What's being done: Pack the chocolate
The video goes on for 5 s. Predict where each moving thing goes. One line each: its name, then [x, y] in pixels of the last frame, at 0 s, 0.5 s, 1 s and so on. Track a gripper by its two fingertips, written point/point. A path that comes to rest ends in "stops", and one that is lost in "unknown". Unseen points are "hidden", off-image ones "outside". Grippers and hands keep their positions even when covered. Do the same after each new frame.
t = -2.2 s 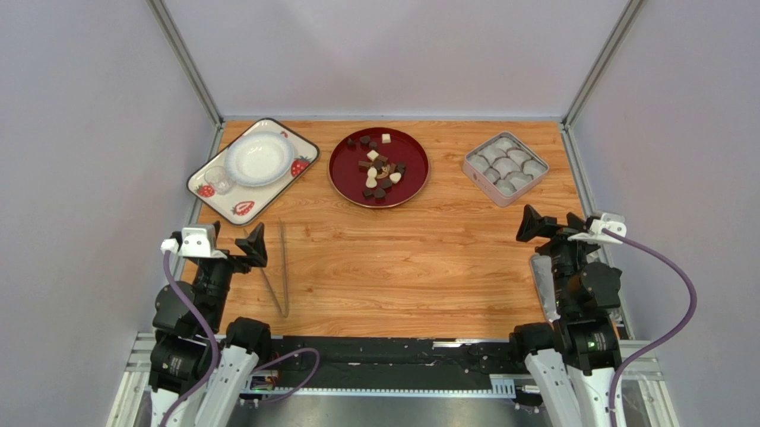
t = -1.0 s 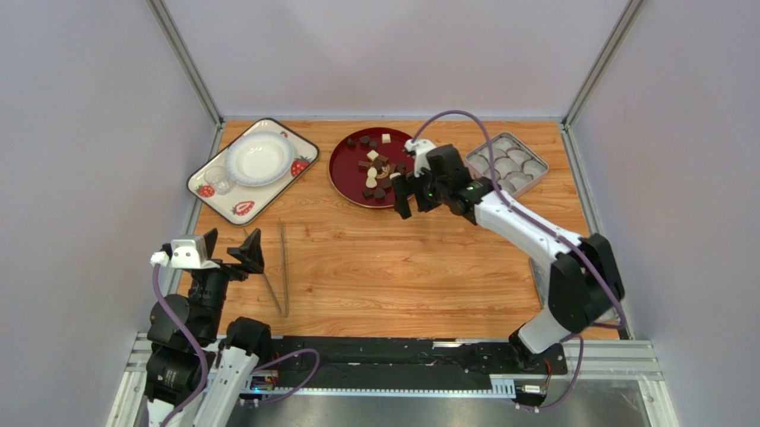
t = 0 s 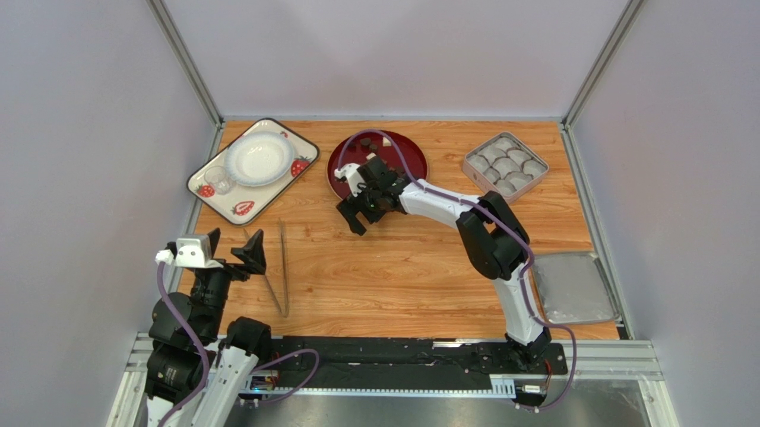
dark red round plate: [378, 168] [363, 195] [356, 208] stops
square tin with paper cups: [506, 167] [506, 167] [506, 167] [506, 167] [506, 169] [494, 186] [476, 209] [452, 236] [445, 250] stops
robot's left gripper: [220, 228]/[260, 228] [221, 227]/[260, 229] [221, 227]/[260, 229] [221, 227]/[260, 229] [221, 227]/[260, 229] [221, 227]/[260, 229] [221, 227]/[260, 229] [221, 227]/[261, 229] [227, 225]/[265, 227] [249, 230]/[284, 225] [275, 250]/[301, 241]
robot's right gripper: [353, 229]/[372, 208] [320, 263]/[336, 239] [351, 218]/[374, 195] [458, 168]/[489, 162] [459, 180]/[489, 176] [455, 195]/[483, 191] [423, 230]/[451, 221] [400, 262]/[429, 251] [383, 266]/[412, 255] [396, 231]/[430, 221] [450, 219]/[486, 221]

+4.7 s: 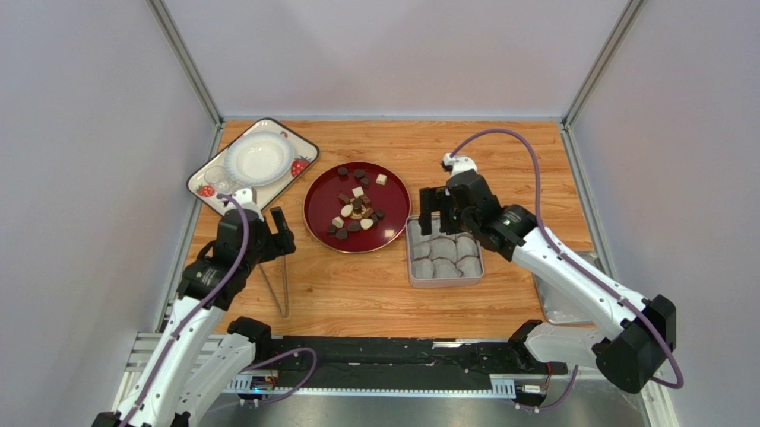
metal tongs: [273, 269] [273, 269] [273, 269] [278, 268] [302, 257] [344, 257] [360, 263] [364, 263] [366, 263] [372, 256] [381, 244]
robot's left gripper: [260, 243]/[291, 235] [282, 254]/[304, 246] [277, 260]/[291, 252] [289, 258]/[289, 258] [315, 243]/[315, 243] [364, 252]/[364, 252] [381, 259]/[381, 259] [386, 259]/[386, 259] [388, 259]/[388, 259] [357, 234]/[379, 246] [345, 232]/[371, 247]
robot's right gripper: [421, 220]/[456, 215] [465, 220]/[501, 226] [465, 222]/[500, 227] [463, 223]/[496, 227] [439, 229]/[466, 230] [404, 232]/[422, 236] [394, 217]/[409, 226] [394, 217]/[403, 225] [398, 217]/[404, 223] [407, 217]/[412, 224] [422, 213]/[426, 223]

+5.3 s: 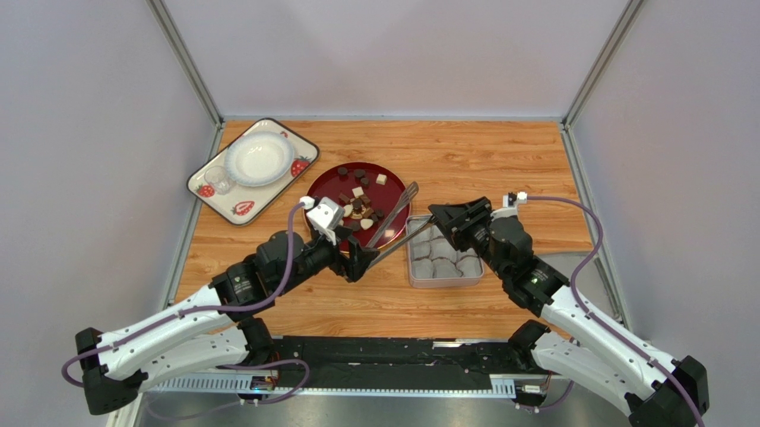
metal tongs: [387, 234] [388, 234] [388, 234] [393, 236] [392, 243] [363, 227] [342, 227] [335, 228] [326, 232] [321, 237] [321, 237]
robot's left gripper: [353, 231]/[379, 249] [368, 228]/[392, 247] [377, 236]/[397, 252] [384, 242]/[398, 252] [384, 246]/[394, 253] [357, 234]/[369, 240] [333, 230]/[345, 235] [333, 235]/[344, 240] [316, 244]/[328, 248] [312, 255]/[324, 258] [313, 255]/[326, 258]
robot's right gripper: [431, 207]/[435, 217] [431, 207]/[435, 218] [433, 206]/[436, 217] [433, 206]/[436, 217] [432, 209]/[435, 220] [445, 212]/[456, 230] [474, 212]/[502, 221] [494, 223]/[527, 226] [507, 229]/[544, 233] stops

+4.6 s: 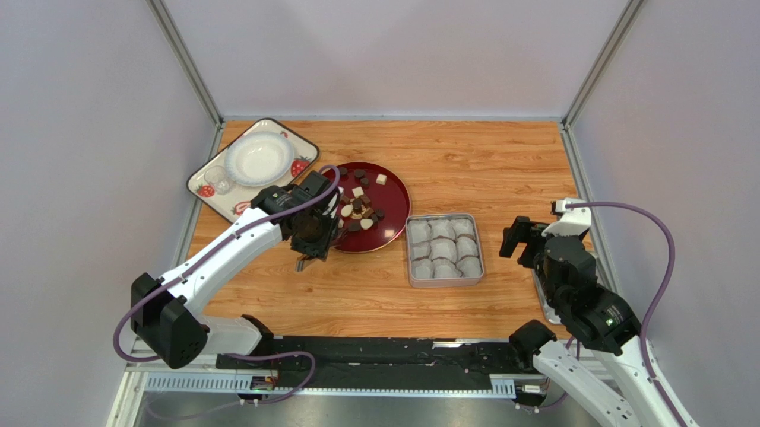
metal tongs: [321, 237] [321, 237] [322, 240] [324, 243] [338, 234] [385, 231] [416, 249] [432, 265] stops
robot's left gripper: [312, 255]/[324, 258] [313, 255]/[326, 258] [311, 253]/[325, 257] [318, 256]/[327, 258] [324, 243]/[332, 245] [377, 234]/[384, 237] [415, 269]/[420, 274] [425, 270]/[431, 275] stops

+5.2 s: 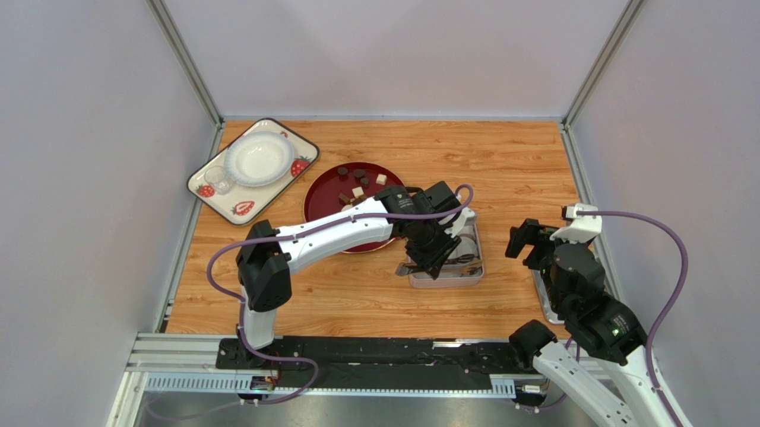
metal tongs: [438, 266] [439, 264] [440, 261] [436, 255] [398, 232] [338, 230] [332, 229] [334, 230] [335, 229] [337, 228] [352, 228]
dark chocolate piece: hidden hidden hidden hidden hidden [354, 227] [354, 227] [354, 227] [354, 227] [354, 226] [375, 221]
robot's left gripper: [429, 271]/[436, 277] [429, 269]/[437, 277] [432, 266]/[441, 274] [431, 262]/[440, 270] [391, 237]/[397, 241] [329, 245]/[334, 246] [322, 244]/[332, 247] [324, 243]/[337, 247] [324, 242]/[337, 247] [327, 239]/[340, 243] [329, 238]/[337, 241]

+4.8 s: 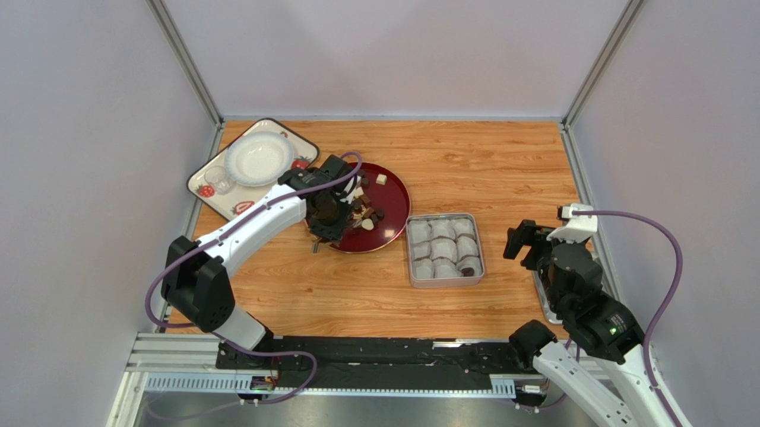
metal tongs: [337, 227] [370, 230] [404, 236] [435, 246] [439, 247] [440, 247] [433, 239] [381, 233] [352, 233] [341, 234] [343, 235]
dark chocolate piece: [355, 222] [399, 219] [437, 225] [464, 240] stops
robot's left gripper: [329, 241]/[338, 243] [343, 230]/[351, 234] [407, 248]/[414, 254] [425, 251]/[432, 257] [429, 250]/[437, 258] [431, 252]/[440, 260] [430, 246]/[437, 253] [376, 234]/[382, 237] [332, 249]/[338, 251] [334, 249]/[344, 253] [335, 249]/[347, 254]

